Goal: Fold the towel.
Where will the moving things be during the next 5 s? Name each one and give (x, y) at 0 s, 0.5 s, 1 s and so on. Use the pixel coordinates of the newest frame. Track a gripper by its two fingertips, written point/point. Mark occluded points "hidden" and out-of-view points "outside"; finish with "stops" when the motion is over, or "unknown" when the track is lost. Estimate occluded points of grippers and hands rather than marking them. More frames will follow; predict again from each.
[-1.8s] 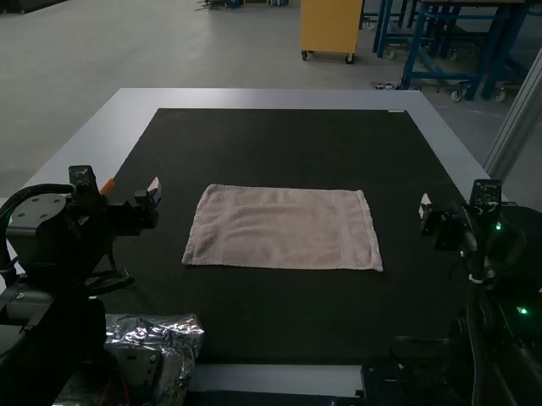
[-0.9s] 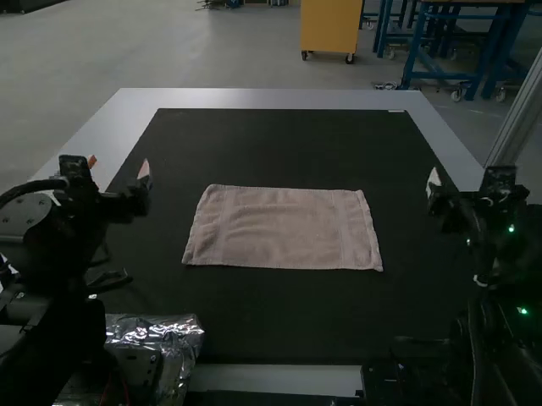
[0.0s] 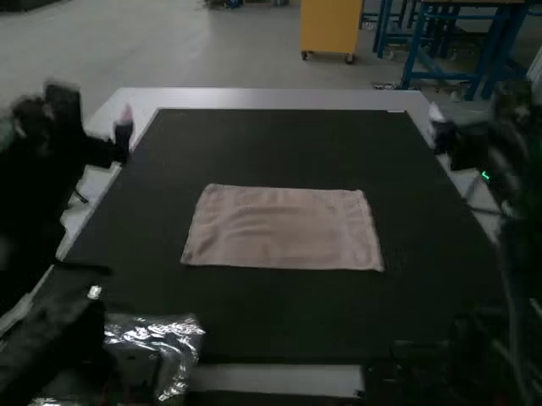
pink towel: (283, 228) (283, 228) (283, 228) (283, 228) (283, 228) (283, 228) (283, 228) (283, 225) (283, 228) (283, 239) (282, 248)
robot's left gripper: (66, 94)/(128, 110) (136, 157)/(176, 166) (163, 185)/(197, 193) (173, 193)/(205, 199) (178, 193)/(209, 197) (183, 196)/(211, 200) (207, 198)/(207, 198) (204, 186)/(204, 186) (195, 194)/(195, 194) (187, 214)/(187, 214) (172, 233)/(191, 235)
robot's right gripper: (438, 109)/(498, 93) (396, 180)/(435, 180) (375, 197)/(409, 197) (356, 198)/(386, 197) (351, 201)/(380, 198) (354, 203)/(377, 199) (359, 199)/(359, 199) (368, 186)/(368, 186) (380, 193)/(380, 193) (380, 221)/(380, 221) (377, 244)/(386, 245)

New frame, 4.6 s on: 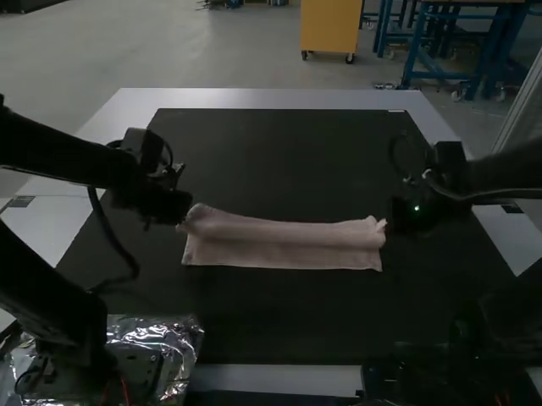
pink towel: (283, 241) (282, 248) (280, 247) (280, 247) (283, 249) (285, 250) (283, 249) (279, 247) (268, 245) (256, 243) (247, 242)
robot's left gripper: (186, 220)/(186, 220) (163, 232)/(197, 236) (155, 221)/(191, 223) (155, 221)/(191, 223) (153, 223)/(188, 222) (154, 219)/(188, 218) (151, 203)/(185, 204) (144, 197)/(180, 199) stops
robot's right gripper: (380, 228)/(380, 228) (372, 242)/(397, 243) (370, 239)/(402, 238) (362, 246)/(392, 244) (359, 247)/(389, 246) (374, 248)/(374, 248) (395, 239)/(395, 239) (338, 220)/(338, 220) (285, 212)/(285, 212) (244, 222)/(244, 222) (230, 215)/(230, 215)

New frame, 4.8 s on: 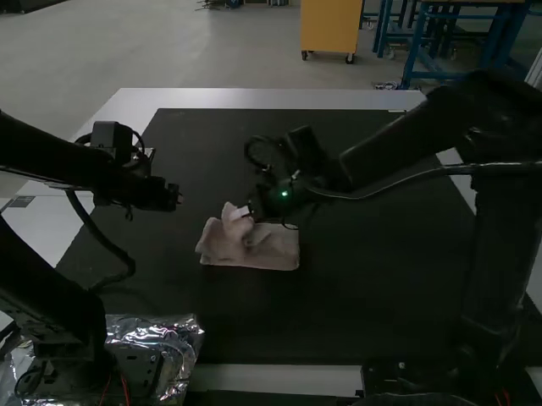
robot's left gripper: (142, 199)/(178, 200) (140, 198)/(177, 200) (140, 197)/(177, 199) (140, 197)/(177, 199) (140, 197)/(177, 199) (140, 197)/(177, 199) (135, 156)/(173, 159) (111, 88)/(157, 95) (63, 27)/(124, 38) outside/(37, 1) outside/(77, 72)
robot's right gripper: (233, 217)/(233, 217) (219, 207)/(229, 205) (228, 207)/(228, 207) (232, 226)/(232, 226) (222, 233)/(222, 233) (208, 246)/(208, 246) (226, 157)/(236, 157) (316, 41)/(345, 48) outside (530, 7)/outside (485, 82)/outside

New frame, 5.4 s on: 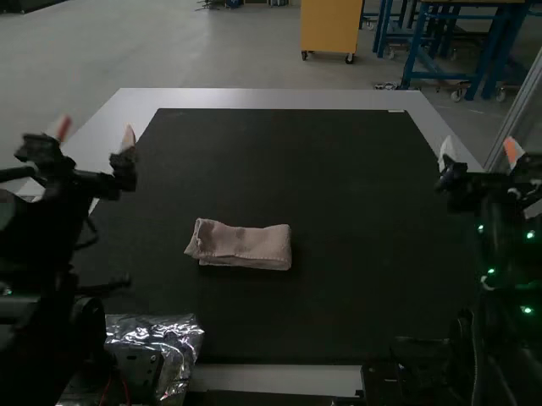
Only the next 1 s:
robot's left gripper: (69, 126)/(128, 133) (90, 184)/(140, 184) (89, 184)/(140, 184)
robot's right gripper: (451, 144)/(511, 142) (438, 195)/(488, 200) (431, 198)/(480, 200)

